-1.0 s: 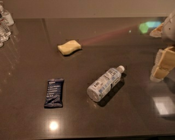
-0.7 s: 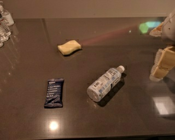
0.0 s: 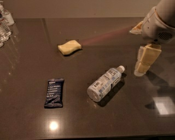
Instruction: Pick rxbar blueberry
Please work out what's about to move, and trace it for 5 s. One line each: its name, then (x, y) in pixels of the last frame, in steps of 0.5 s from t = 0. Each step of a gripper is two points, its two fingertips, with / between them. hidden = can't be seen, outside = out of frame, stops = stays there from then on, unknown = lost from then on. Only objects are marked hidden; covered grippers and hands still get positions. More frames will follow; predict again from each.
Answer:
robot gripper: (130, 32)/(138, 75) (113, 33)/(124, 73) (95, 34)/(112, 72) (77, 38)/(101, 75) (62, 45)/(92, 78) (50, 52)/(86, 81) (41, 60)/(81, 84) (37, 68)/(79, 87) (33, 75)/(76, 92) (32, 80)/(76, 95) (31, 85)/(75, 98)

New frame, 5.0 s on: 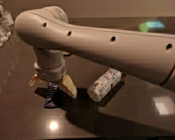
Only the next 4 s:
dark blue RXBAR snack bar: (54, 93) (54, 93) (54, 93) (55, 93) (56, 93) (58, 84) (60, 75) (61, 66) (60, 57)
robot gripper: (31, 85)/(75, 98) (33, 88)/(75, 98) (37, 91)/(72, 98) (44, 93)/(65, 96) (48, 92)/(62, 95) (50, 84)/(64, 87) (52, 74)/(66, 78) (53, 64)/(66, 69) (52, 54)/(65, 60)

